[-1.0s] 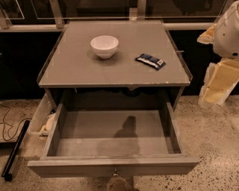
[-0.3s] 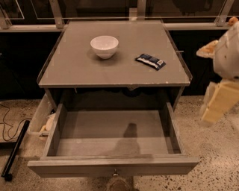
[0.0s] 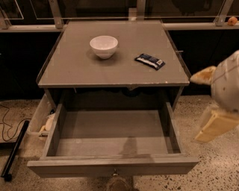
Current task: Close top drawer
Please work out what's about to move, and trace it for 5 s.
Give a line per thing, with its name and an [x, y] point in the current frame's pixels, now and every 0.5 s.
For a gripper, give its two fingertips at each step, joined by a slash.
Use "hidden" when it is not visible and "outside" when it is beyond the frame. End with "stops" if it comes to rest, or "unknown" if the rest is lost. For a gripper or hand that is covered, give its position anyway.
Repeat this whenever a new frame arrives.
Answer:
gray wooden drawer: [115, 134] [115, 134] [115, 134] [115, 134] [115, 134] [115, 134] [115, 134] [115, 134] [115, 134] [115, 128] [115, 122]
robot gripper with yellow fingers: [190, 79]/[195, 140] [186, 119]/[188, 149] [185, 140]/[186, 150] [181, 146]/[182, 156] [173, 165]/[174, 173] [164, 176]/[166, 183] [155, 174]/[156, 181] [155, 174]/[156, 181] [155, 174]/[156, 181] [156, 163]/[159, 186] [157, 153]/[161, 190]

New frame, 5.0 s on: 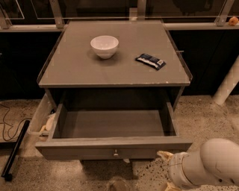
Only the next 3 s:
gray wooden drawer: [115, 122] [115, 118] [115, 114] [115, 110] [115, 109] [115, 107] [115, 101]
robot gripper with yellow fingers: [157, 153]/[161, 190] [150, 150]/[151, 169] [148, 147]/[149, 151] [148, 140]/[149, 143] [147, 137]/[147, 141] [144, 133]/[146, 145] [142, 119]/[146, 156]

